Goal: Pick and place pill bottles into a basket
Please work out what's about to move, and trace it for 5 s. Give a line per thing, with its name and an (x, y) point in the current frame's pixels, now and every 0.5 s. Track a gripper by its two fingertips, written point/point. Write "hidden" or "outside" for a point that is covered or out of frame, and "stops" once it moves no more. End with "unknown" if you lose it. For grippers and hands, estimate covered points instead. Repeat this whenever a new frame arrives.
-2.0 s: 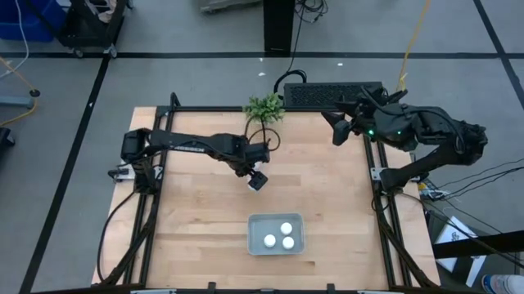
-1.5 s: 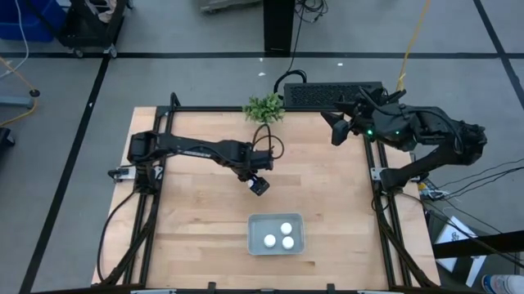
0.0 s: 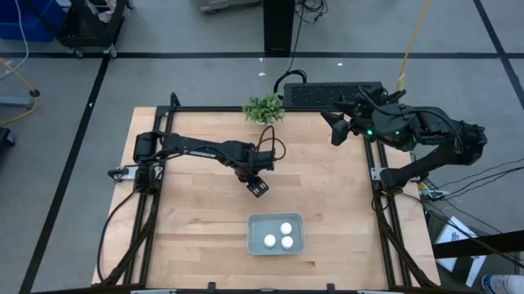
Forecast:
robot's left gripper: (250, 180)/(255, 186) (249, 179)/(253, 184) (247, 179)/(251, 185) (245, 203)/(249, 209) (250, 216)/(254, 222) (256, 227)/(260, 234) (254, 217)/(257, 226) (251, 220)/(254, 229) (252, 223)/(255, 232) (253, 223)/(255, 233) (247, 222)/(249, 231)
robot's right gripper: (321, 111)/(332, 104) (320, 111)/(331, 103) (317, 112)/(329, 104) (316, 114)/(328, 106) (315, 124)/(326, 115) (315, 129)/(325, 119) (312, 134)/(323, 123) stops

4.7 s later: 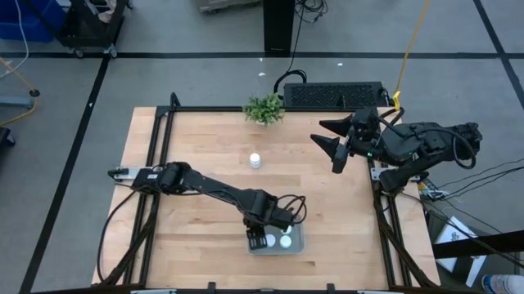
robot's left gripper: (250, 223)/(252, 232) (248, 223)/(251, 234) (247, 222)/(251, 237) (253, 206)/(257, 222) (247, 151)/(250, 170) (222, 135)/(223, 154) (207, 139)/(204, 152) (203, 140)/(197, 149) stops
robot's right gripper: (312, 135)/(319, 123) (312, 135)/(319, 123) (312, 136)/(319, 124) (312, 136)/(319, 124) (301, 131)/(309, 120) (280, 121)/(290, 111) (257, 134)/(265, 126) (251, 150)/(258, 141) (250, 158)/(257, 149) stops

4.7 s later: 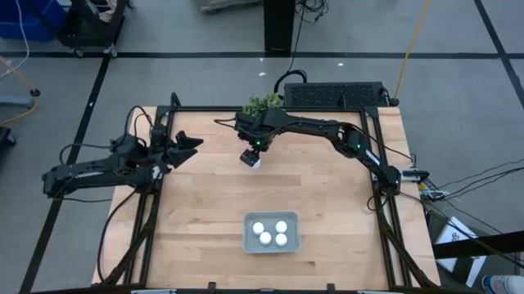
white pill bottle: (255, 161) (255, 161) (255, 161) hidden hidden hidden hidden (269, 196) hidden hidden hidden
robot's right gripper: (251, 160)/(258, 151) (252, 163)/(259, 155) (250, 166)/(256, 158) (251, 165)/(255, 160) (250, 163)/(254, 158) (249, 146)/(254, 141) (253, 169)/(257, 162) (276, 202)/(279, 193) (274, 214)/(277, 205) (270, 225)/(272, 217) (270, 228)/(272, 219)

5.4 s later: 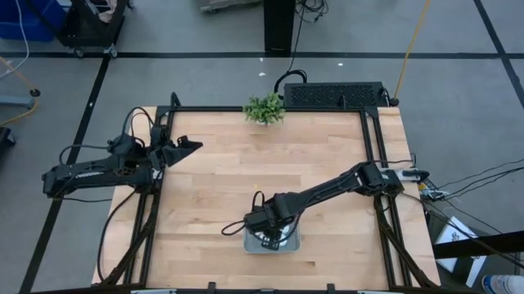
robot's left gripper: (203, 145)/(193, 151) (203, 145)/(193, 151) (203, 145)/(194, 152) (204, 146)/(194, 152) (204, 156)/(193, 166) (210, 166)/(203, 181) (210, 173)/(202, 189) (209, 172)/(201, 189) (203, 170)/(195, 187) (199, 169)/(191, 185) (199, 166)/(191, 183)
robot's right gripper: (272, 229)/(274, 221) (271, 230)/(273, 221) (270, 233)/(273, 221) (272, 231)/(275, 220) (270, 225)/(274, 213) (268, 201)/(272, 188) (296, 185)/(298, 176) (323, 179)/(321, 169) (332, 173)/(332, 162) (331, 174)/(331, 163) (331, 177)/(331, 166)

